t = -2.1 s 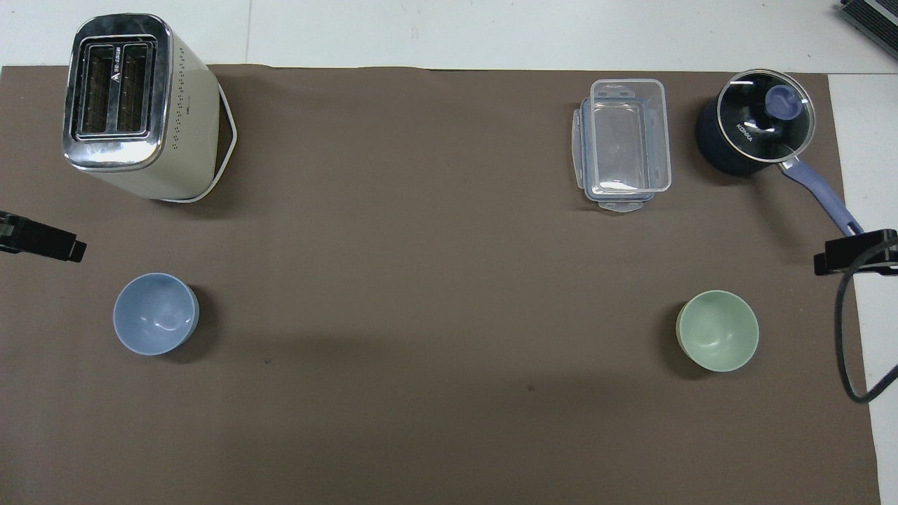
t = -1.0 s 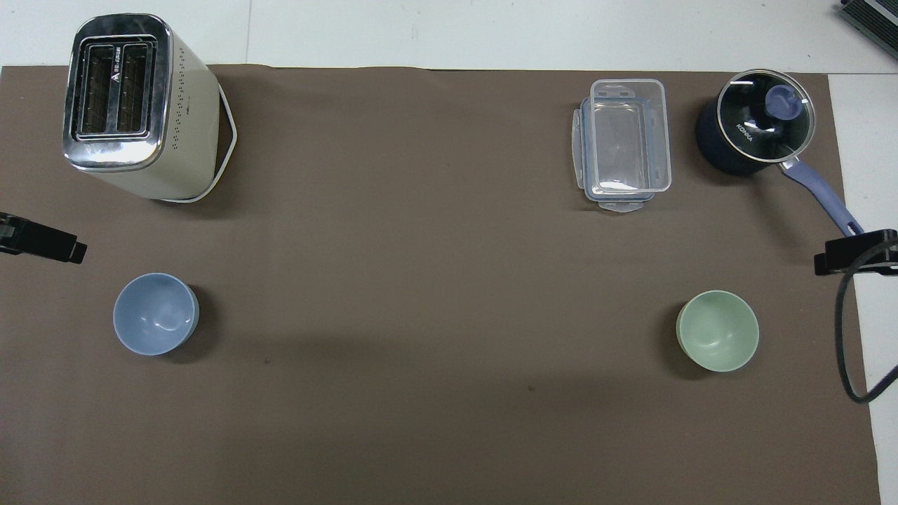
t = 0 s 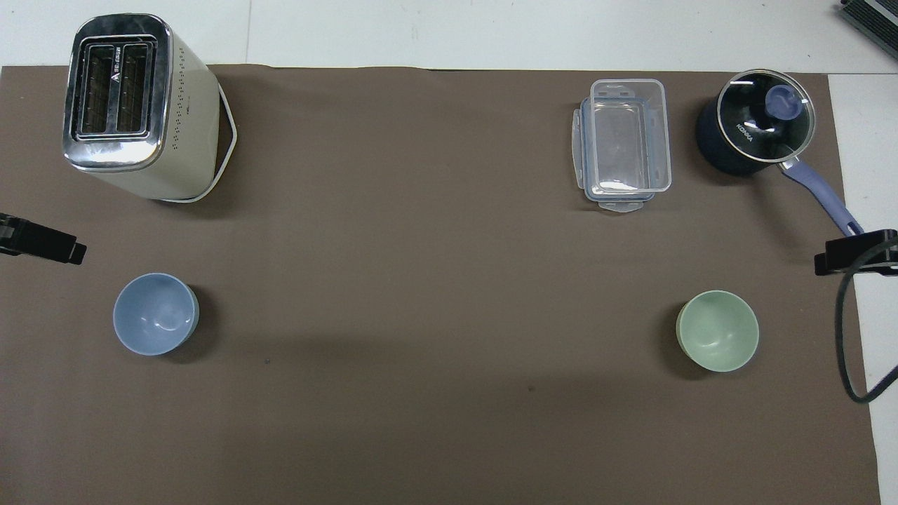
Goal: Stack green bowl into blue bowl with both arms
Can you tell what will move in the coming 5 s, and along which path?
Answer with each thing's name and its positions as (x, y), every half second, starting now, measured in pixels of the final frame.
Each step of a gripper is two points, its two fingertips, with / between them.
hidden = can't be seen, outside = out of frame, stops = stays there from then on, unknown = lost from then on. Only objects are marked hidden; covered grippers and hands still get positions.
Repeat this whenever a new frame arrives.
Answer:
robot's left gripper: (74, 253)/outside (73, 253)/outside (73, 253)/outside (73, 253)/outside (69, 249)/outside (60, 269)/outside (80, 287)/(21, 278) (122, 303)/(70, 298) (134, 307)/(92, 305) (135, 312)/(107, 311) (123, 311)/(121, 311)

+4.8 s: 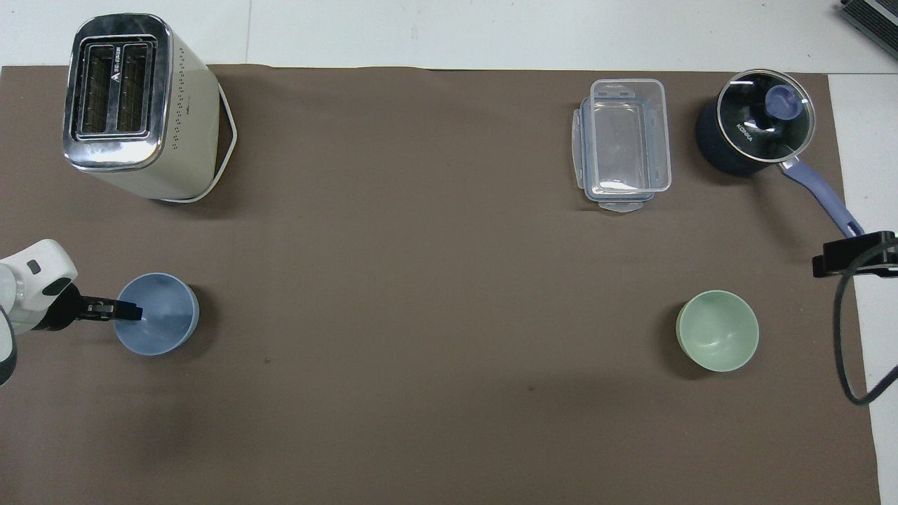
blue bowl: (156, 313) (156, 310) (194, 297) (321, 298) (404, 308) (432, 327) (439, 332) stops
robot's left gripper: (126, 312)/(120, 311) (122, 307)/(120, 307) (163, 290)/(161, 289) (294, 286)/(292, 286) (376, 309)/(374, 309) (395, 326)/(393, 326) (420, 327)/(392, 328) (408, 299)/(356, 296) (272, 276)/(214, 267) (170, 227)/(101, 217) (117, 220)/(45, 208)
robot's right gripper: outside/(814, 265) outside/(814, 265) outside/(814, 265) outside/(814, 265) outside/(814, 265) outside/(814, 265) outside/(814, 265) outside/(814, 265) outside/(814, 265) (897, 269)/(813, 265) (840, 253)/(768, 257)

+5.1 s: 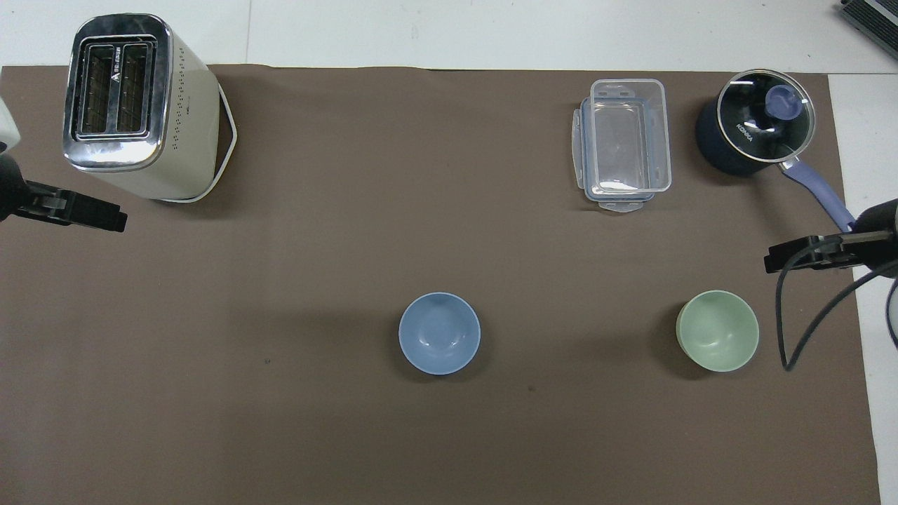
green bowl: (717, 331) (717, 331) (717, 331) (717, 331) (717, 331) (727, 329) (732, 314) (673, 305) (487, 316) (457, 334) (443, 339)
robot's left gripper: (115, 221)/(42, 209) (92, 233)/(17, 222) (91, 238)/(16, 227) stops
robot's right gripper: (831, 261)/(764, 266) (804, 289)/(751, 300) (782, 314)/(735, 326) (774, 322)/(730, 333) (753, 328)/(744, 330) (770, 317)/(768, 317) (764, 297)/(761, 298) (657, 296)/(654, 296) (524, 315)/(521, 315) (489, 336)/(487, 336) (488, 338)/(485, 338)

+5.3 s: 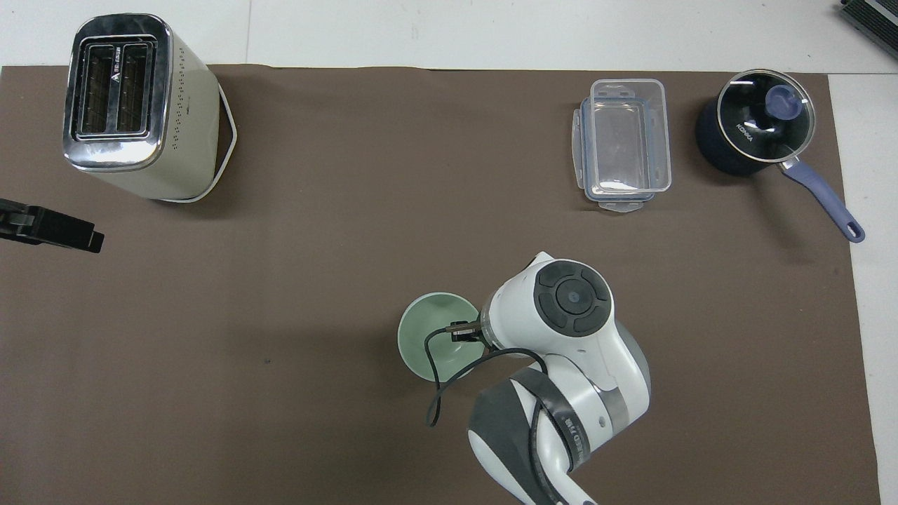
robot's right gripper: (483, 333)/(480, 333) (477, 335)/(475, 336) (475, 331)/(472, 331) (477, 329)/(475, 329) (478, 330)/(476, 330) (481, 330)/(473, 331) (503, 302)/(461, 305) (590, 260)/(530, 260) (652, 248)/(581, 240) (783, 232)/(706, 209) outside/(850, 220)

